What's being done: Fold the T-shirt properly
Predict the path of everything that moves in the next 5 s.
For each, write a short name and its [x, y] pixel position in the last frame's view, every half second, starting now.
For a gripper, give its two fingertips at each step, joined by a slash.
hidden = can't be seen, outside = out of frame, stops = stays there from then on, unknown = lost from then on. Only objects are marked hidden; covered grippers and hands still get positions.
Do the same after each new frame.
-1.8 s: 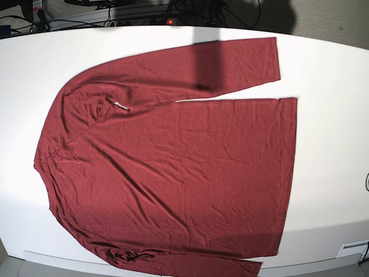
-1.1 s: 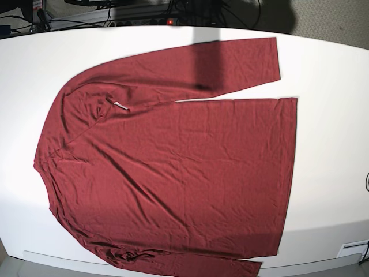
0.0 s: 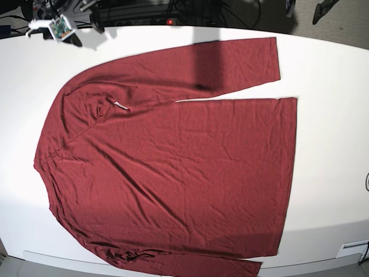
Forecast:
robot's left gripper: [309, 21]/[287, 14] [312, 60]/[289, 52] [326, 126]/[304, 116] [315, 105]/[303, 87] [292, 97]/[284, 78] [289, 108]/[284, 92] [280, 103]/[273, 88] [287, 100]/[284, 91] [278, 103]/[273, 94] [301, 121]/[291, 115] [276, 126]/[260, 123]
robot's right gripper: [110, 28]/[91, 43] [104, 86]/[84, 101] [88, 134]/[67, 148] [73, 114]/[60, 133] [73, 115]/[61, 135] [73, 115]/[60, 135] [73, 115]/[60, 135] [73, 115]/[60, 135] [69, 114]/[57, 134] [78, 109]/[64, 129] [82, 102]/[67, 122]

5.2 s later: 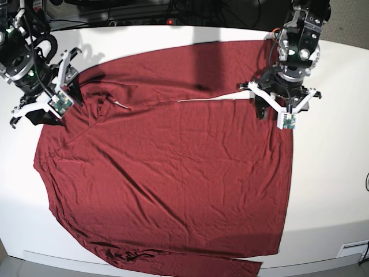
robot's left gripper: [278, 119]/[259, 117] [294, 119]/[277, 119] [286, 114]/[268, 115] [287, 110]/[269, 111] [283, 112]/[265, 114] [285, 106]/[267, 108] [280, 108]/[279, 108] stops
robot's right gripper: [85, 101]/[71, 121] [93, 99]/[77, 117] [96, 95]/[81, 113] [98, 94]/[82, 112] [98, 94]/[82, 112] [98, 94]/[82, 112] [100, 96]/[83, 114] [110, 120]/[92, 129] [120, 119]/[97, 130] [121, 123]/[98, 131] [136, 113]/[114, 124]

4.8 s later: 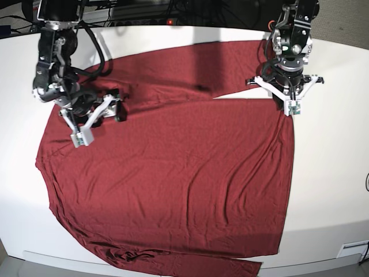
red long-sleeved T-shirt: [171, 160] [171, 160] [172, 160] [173, 164] [173, 168] [174, 172] [174, 174] [174, 175] stops
robot's left gripper: [280, 108]/[279, 108] [280, 108]/[279, 108] [280, 108]/[279, 108] [285, 112]/[284, 112] [289, 126]/[288, 126] [292, 152]/[291, 152] [291, 172]/[289, 172] [289, 173]/[288, 173] [289, 174]/[288, 174] [289, 177]/[288, 177] [287, 193]/[286, 193]
robot's right gripper: [129, 122]/[107, 130] [131, 109]/[112, 118] [124, 110]/[120, 112] [122, 113]/[121, 113] [119, 147]/[118, 148] [116, 173]/[114, 173] [115, 186]/[114, 187] [117, 193]/[116, 193] [129, 206]/[123, 208] [132, 214]/[113, 219] [133, 211]/[114, 216]

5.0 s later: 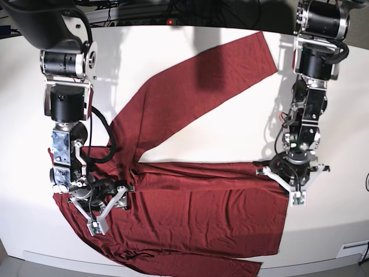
robot's left gripper: [287, 193]/[286, 193] [295, 209]/[286, 209] [301, 198]/[291, 199] [292, 150]/[282, 149] [272, 107]/[260, 105] [261, 82]/[251, 83] [254, 69]/[243, 70] [252, 59]/[242, 59] [252, 56]/[242, 57] [265, 57]/[242, 58] [256, 46]/[236, 46]
robot's right gripper: [133, 211]/[114, 216] [136, 209]/[117, 214] [121, 188]/[104, 193] [144, 136]/[132, 155] [106, 134]/[96, 155] [133, 115]/[121, 131] [134, 123]/[121, 139] [137, 118]/[126, 130] [132, 124]/[131, 124] stops

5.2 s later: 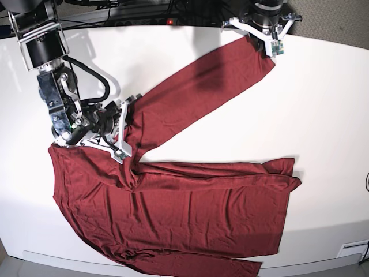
red long-sleeved T-shirt: [173, 177] [173, 186] [172, 194] [171, 201] [170, 207] [169, 208] [169, 208] [168, 208] [170, 209] stops
robot's left gripper: [247, 45]/[246, 45] [253, 62]/[252, 62] [262, 103]/[261, 103] [282, 168]/[280, 168] [277, 196]/[275, 196] [279, 218]/[278, 218] [279, 232]/[277, 232] [266, 235]/[265, 234] [268, 239]/[266, 238] [270, 237]/[269, 236] [270, 235]/[268, 234]
robot's right gripper: [132, 123]/[131, 124] [124, 134]/[123, 135] [115, 176]/[114, 176] [111, 205]/[110, 206] [103, 229]/[103, 229] [94, 241]/[93, 241] [87, 249]/[86, 250] [77, 244]/[76, 244] [80, 244]/[79, 244] [115, 201]/[104, 207] [140, 157]/[128, 169]

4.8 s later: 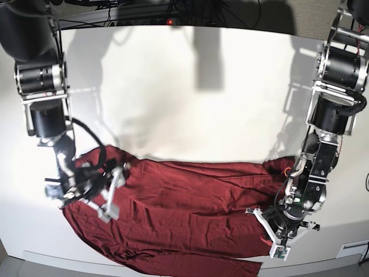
robot's right gripper: [132, 175]/[119, 183] [143, 156]/[135, 167] [139, 169]/[139, 169] [140, 169]/[140, 170] [123, 202]/[123, 202] [119, 210]/[119, 210] [157, 185]/[150, 194] [156, 179]/[149, 193] [157, 177]/[150, 189] [150, 177]/[147, 182] [150, 183]/[149, 185]

